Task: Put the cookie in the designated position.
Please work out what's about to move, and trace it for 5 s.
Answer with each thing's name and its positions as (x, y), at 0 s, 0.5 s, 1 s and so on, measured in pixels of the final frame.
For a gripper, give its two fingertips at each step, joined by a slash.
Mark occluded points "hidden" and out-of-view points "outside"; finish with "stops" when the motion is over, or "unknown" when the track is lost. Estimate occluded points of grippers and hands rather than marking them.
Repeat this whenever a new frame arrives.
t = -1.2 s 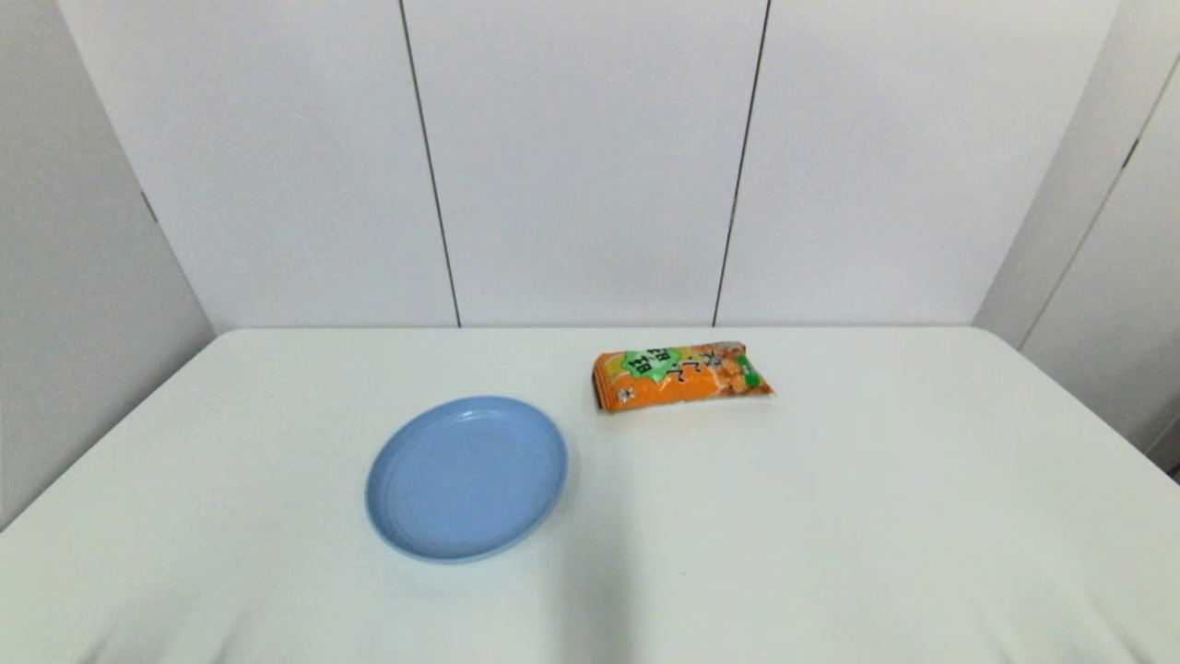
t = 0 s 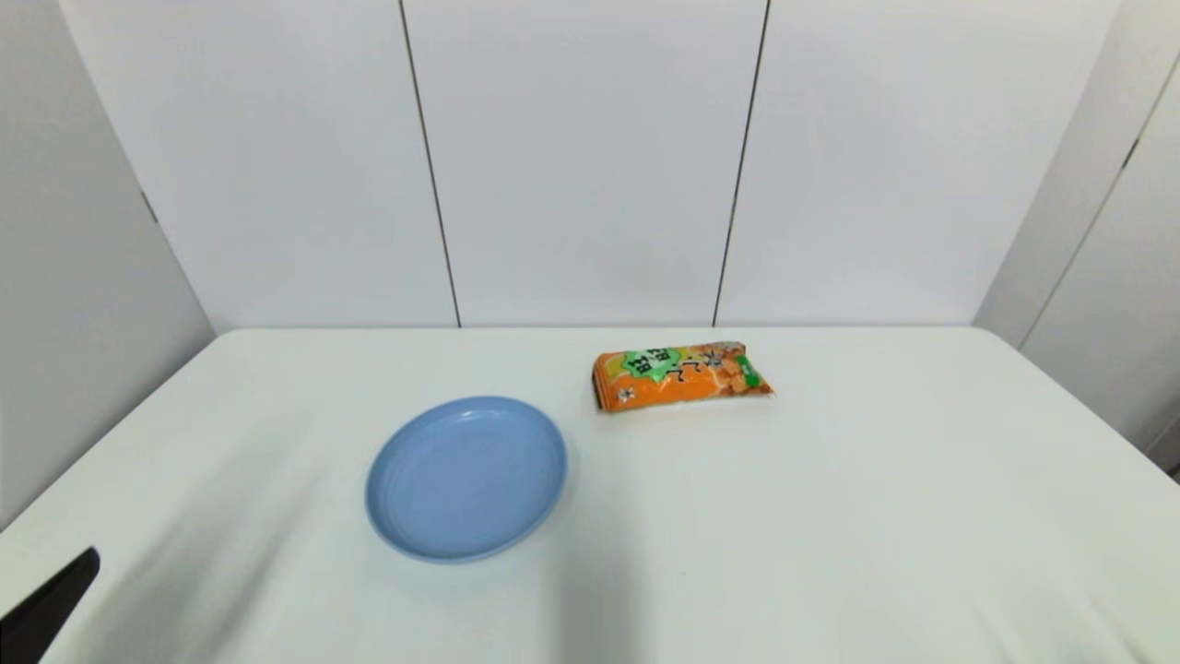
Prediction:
orange snack bag: (678, 376) (678, 376) (678, 376) (678, 376) (683, 378) (688, 380) (686, 382) (693, 340) (712, 249) (513, 220) (405, 312)
robot's left gripper: outside/(97, 565) (229, 197)/(327, 237) (543, 215)/(597, 267) (622, 327)/(662, 385) (637, 355)/(676, 413) (647, 381)/(668, 408) (648, 390)/(666, 413) (657, 355)/(670, 369) (670, 272)/(687, 286) (508, 237)/(526, 249) (311, 318)/(334, 323)

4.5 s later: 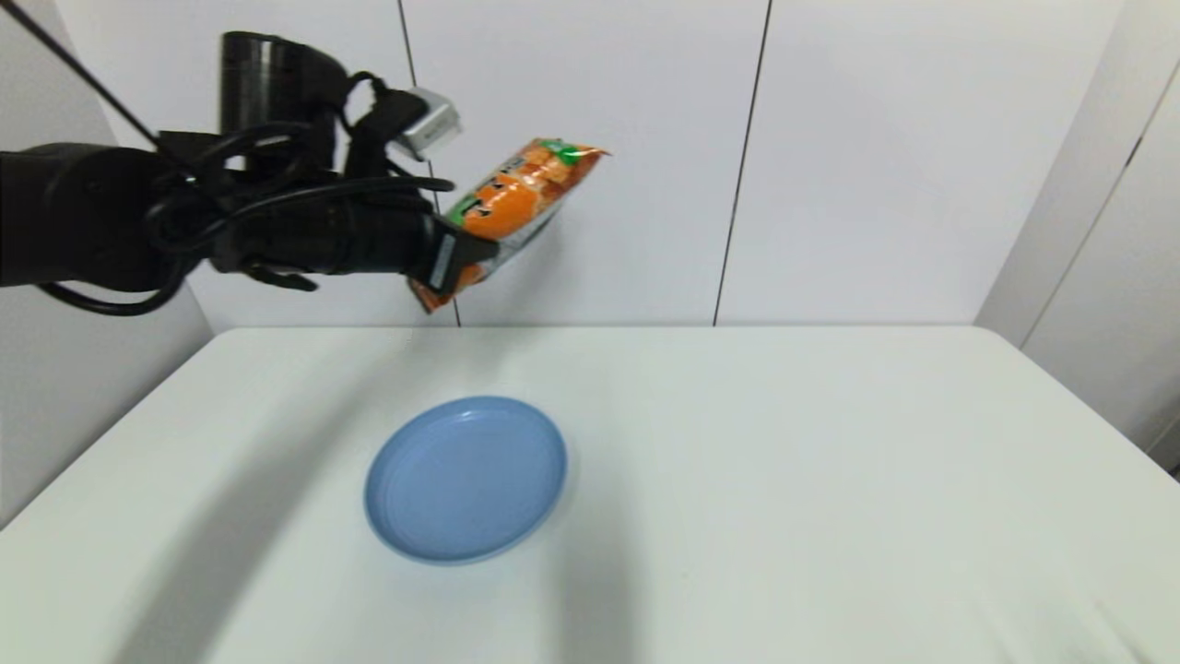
orange snack bag: (500, 218) (398, 318) (311, 408) (323, 428) (335, 449) (341, 459) stops
robot's left gripper: (488, 237)/(507, 249) (307, 328)/(330, 333) (285, 435)/(309, 436) (278, 451)/(325, 452) (250, 424)/(325, 426) (166, 418)/(265, 435) outside/(108, 521) outside/(76, 595) outside/(88, 625) outside outside

